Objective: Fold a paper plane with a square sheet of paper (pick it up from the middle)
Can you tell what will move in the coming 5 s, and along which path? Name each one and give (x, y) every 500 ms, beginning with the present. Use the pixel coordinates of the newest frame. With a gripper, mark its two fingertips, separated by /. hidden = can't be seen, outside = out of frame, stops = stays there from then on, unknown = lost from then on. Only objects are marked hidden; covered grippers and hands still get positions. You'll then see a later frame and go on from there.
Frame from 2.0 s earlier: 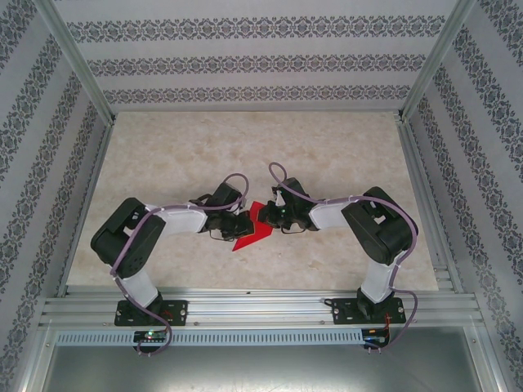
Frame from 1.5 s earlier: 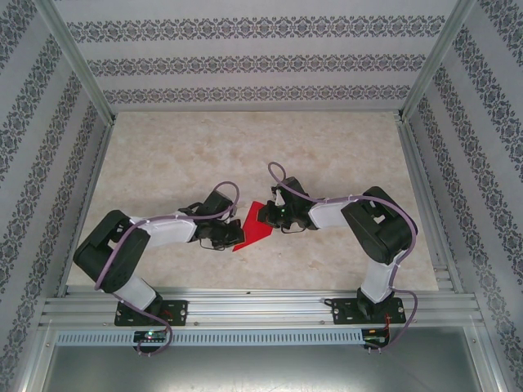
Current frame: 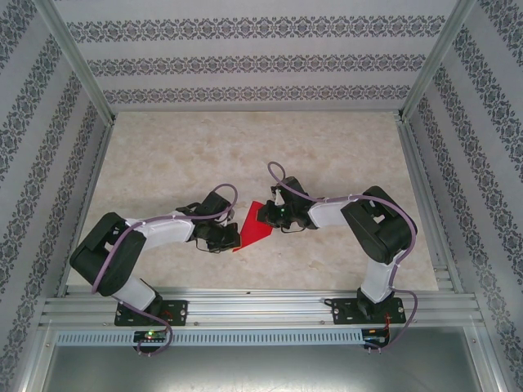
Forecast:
robot's left gripper: (238, 247)/(239, 246) (231, 250)/(232, 250) (238, 245)/(240, 245) (232, 250)/(233, 250) (221, 248)/(224, 247) (231, 232)/(239, 231) (239, 230)/(248, 229) stops
robot's right gripper: (258, 219)/(260, 220) (258, 219)/(260, 220) (258, 219)/(260, 220) (258, 219)/(260, 220) (257, 221)/(259, 221) (258, 217)/(263, 217) (275, 224)/(284, 229) (267, 224)/(276, 230) (267, 227)/(276, 233) (265, 226)/(274, 233) (259, 222)/(269, 229)

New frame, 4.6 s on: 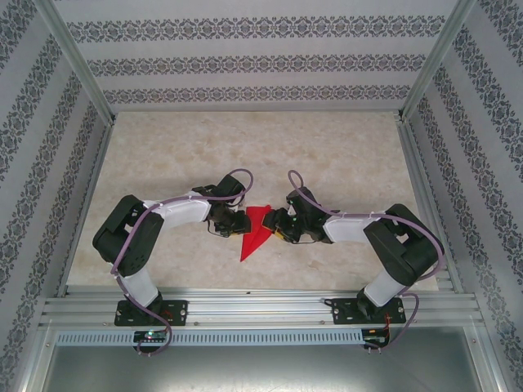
red folded paper: (257, 229) (256, 229) (255, 228) (256, 221) (264, 217) (282, 217) (292, 218) (269, 223) (255, 225) stops
robot's left gripper: (240, 233)/(248, 232) (240, 233)/(248, 233) (240, 233)/(248, 233) (243, 233)/(250, 232) (228, 219)/(237, 218) (205, 215)/(218, 212) (191, 217)/(204, 212) (179, 221)/(193, 215) (182, 223)/(196, 217) (204, 225)/(219, 221) (216, 226)/(231, 222)
robot's right gripper: (263, 225)/(272, 232) (257, 220)/(267, 227) (255, 217)/(262, 221) (256, 220)/(257, 221) (265, 204)/(265, 205) (293, 198)/(294, 198) (288, 199)/(288, 199) (257, 214)/(260, 212) (243, 212)/(254, 211) (248, 212)/(252, 213) (260, 213)/(264, 216)

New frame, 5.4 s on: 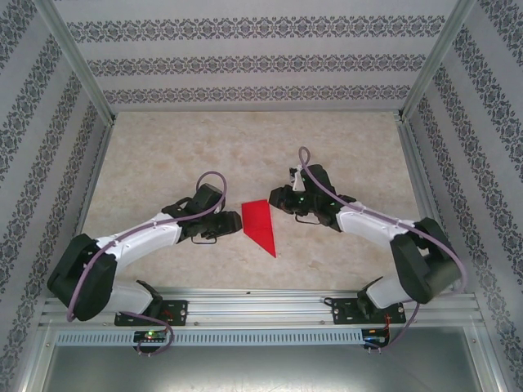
robot's left gripper: (224, 230)/(239, 226) (228, 230)/(243, 225) (232, 230)/(246, 225) (237, 229)/(251, 224) (246, 229)/(259, 223) (254, 223)/(258, 221) stops
robot's right gripper: (268, 200)/(271, 201) (261, 226)/(261, 226) (267, 232)/(267, 232) (268, 232)/(268, 233) (268, 232)/(269, 232) (267, 231)/(269, 232) (272, 217)/(278, 218) (264, 247)/(275, 237) (260, 242)/(268, 233) (263, 238)/(268, 233) (266, 235)/(267, 234)

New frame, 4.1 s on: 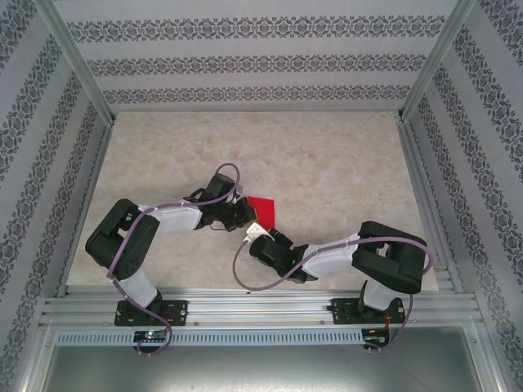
robot's left gripper: (256, 219)/(256, 218) (256, 219)/(256, 218) (253, 220)/(255, 219) (231, 213)/(239, 209) (224, 214)/(233, 210) (225, 218)/(233, 214) (233, 221)/(242, 216) (240, 223)/(247, 219) (252, 224)/(259, 220) (254, 223)/(261, 219) (254, 220)/(261, 215)
robot's right gripper: (261, 242)/(269, 233) (264, 237)/(268, 233) (266, 234)/(266, 234) (260, 237)/(260, 237) (256, 237)/(256, 237) (258, 236)/(258, 236) stops

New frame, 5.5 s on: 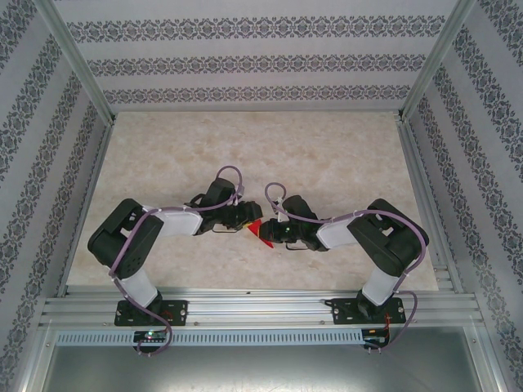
robot's right gripper: (258, 234)/(259, 234) (257, 233)/(260, 234) (261, 229)/(266, 230) (264, 236)/(265, 236) (263, 241)/(265, 241) (263, 240)/(266, 241) (261, 247)/(262, 247) (260, 253)/(262, 253) (260, 251)/(264, 251) (263, 253)/(266, 253) (266, 246)/(271, 246)

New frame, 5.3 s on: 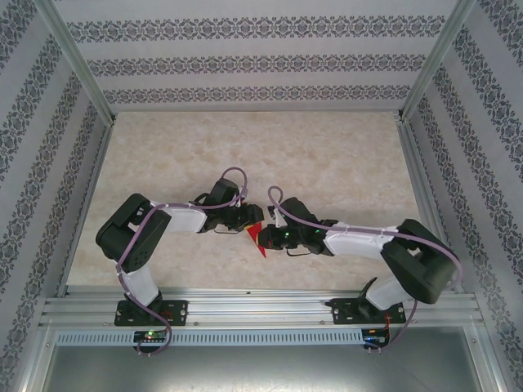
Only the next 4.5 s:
robot's right gripper: (258, 242)/(258, 242) (254, 246)/(254, 246) (257, 250)/(257, 250) (258, 252)/(258, 252) (261, 256)/(261, 256) (267, 264)/(267, 264) (253, 241)/(253, 242) (253, 241)/(253, 241) (257, 248)/(258, 248) (263, 259)/(264, 259)

